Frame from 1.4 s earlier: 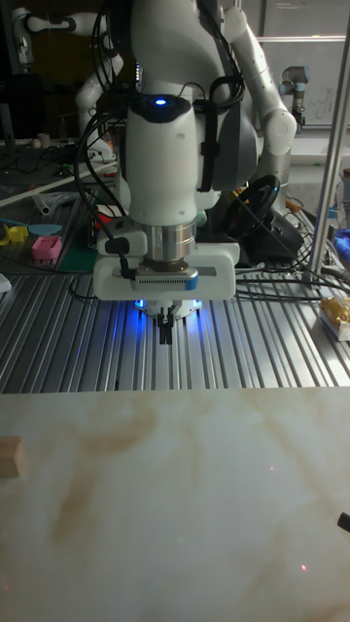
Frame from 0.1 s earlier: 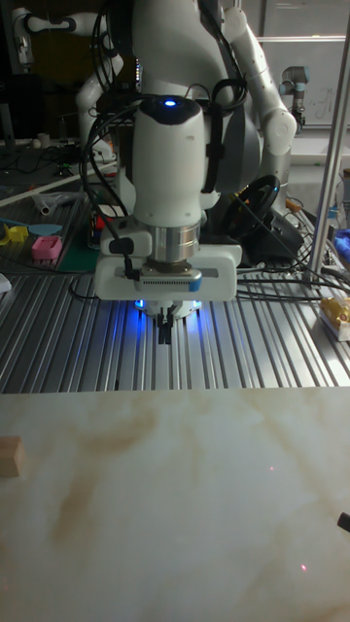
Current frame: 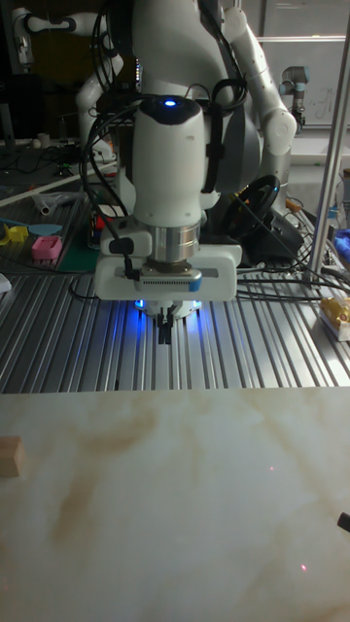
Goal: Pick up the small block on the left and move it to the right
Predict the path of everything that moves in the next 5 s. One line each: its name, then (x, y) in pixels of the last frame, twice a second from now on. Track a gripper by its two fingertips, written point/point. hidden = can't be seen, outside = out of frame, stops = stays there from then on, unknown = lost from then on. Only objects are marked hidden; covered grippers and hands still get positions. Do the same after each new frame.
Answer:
robot gripper: (161, 343)/(168, 343) (159, 345)/(166, 345) (157, 347)/(163, 347) (155, 348)/(161, 348) (154, 349)/(160, 349) (153, 349)/(160, 349) (150, 350)/(157, 350) (144, 351)/(151, 351) (144, 351)/(150, 351) (138, 352)/(145, 352) (130, 354)/(137, 354)

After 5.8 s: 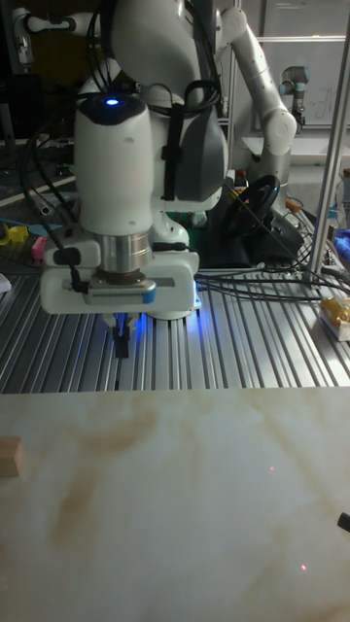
robot gripper: (119, 357)/(126, 357) (104, 360)/(112, 360) (95, 362)/(103, 361) (94, 363)/(101, 362) (94, 365)/(101, 365) (95, 367)/(102, 367) (95, 366)/(103, 367) (96, 366)/(103, 366) (95, 366)/(102, 367) (93, 367)/(100, 368) (88, 369)/(95, 369)

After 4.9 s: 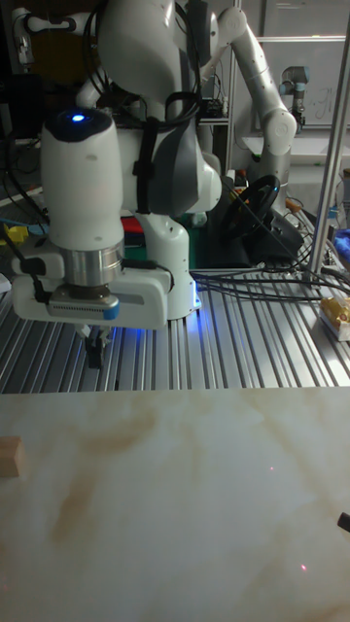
robot gripper: (92, 368)/(99, 368) (70, 373)/(77, 373) (53, 378)/(60, 378) (31, 388)/(38, 389) (17, 394)/(24, 395) (4, 399)/(11, 400) stops

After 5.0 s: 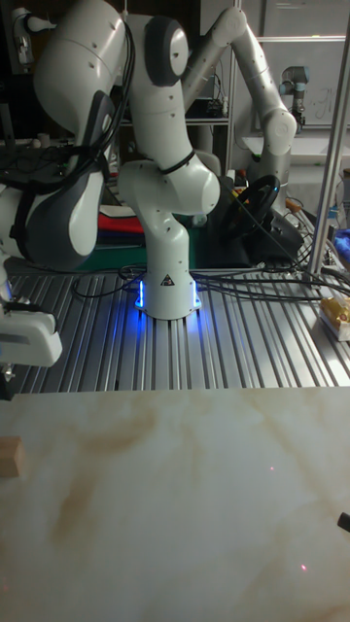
robot gripper: (2, 399)/(9, 400) (1, 400)/(3, 401) (0, 403)/(0, 404) (0, 410)/(0, 411) (0, 420)/(0, 421) (0, 433)/(0, 434) (0, 438)/(2, 439) (0, 442)/(4, 443) (0, 443)/(5, 444) (0, 443)/(12, 444) (0, 443)/(23, 444)

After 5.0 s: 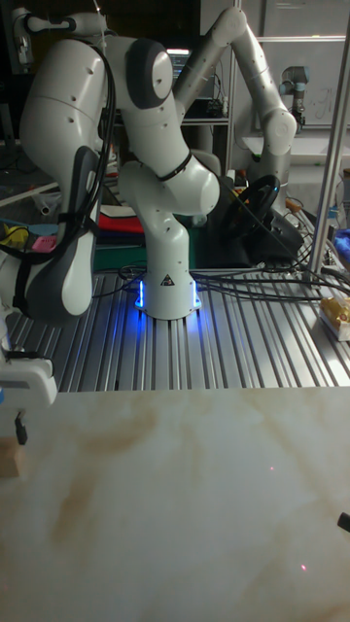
robot gripper: (0, 443)/(23, 444) (0, 443)/(27, 444) (0, 444)/(28, 446) (0, 447)/(27, 448) (0, 451)/(25, 451) (0, 453)/(25, 454) (0, 454)/(26, 455) (0, 455)/(28, 456) (0, 456)/(29, 457) stops

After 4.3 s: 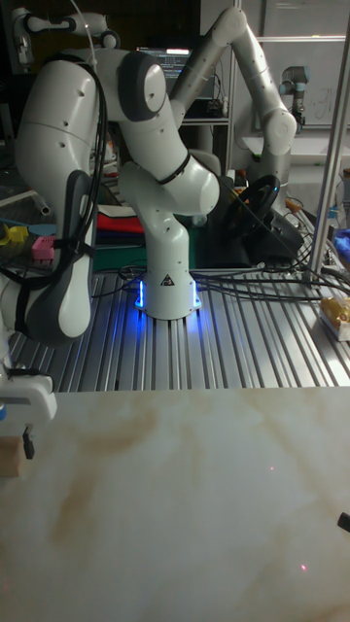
small wooden block: (7, 456) (7, 456) (7, 456) (7, 456) (6, 456) (6, 456) (6, 456) (5, 456) (5, 456) (5, 454) (5, 443)
robot gripper: (0, 457)/(30, 458) (0, 457)/(30, 458) (0, 457)/(30, 458) (0, 457)/(30, 458) (0, 457)/(28, 458) (0, 457)/(26, 458) (0, 456)/(25, 457) (0, 456)/(23, 457) (0, 456)/(21, 457) (0, 454)/(20, 455) (0, 443)/(21, 444)

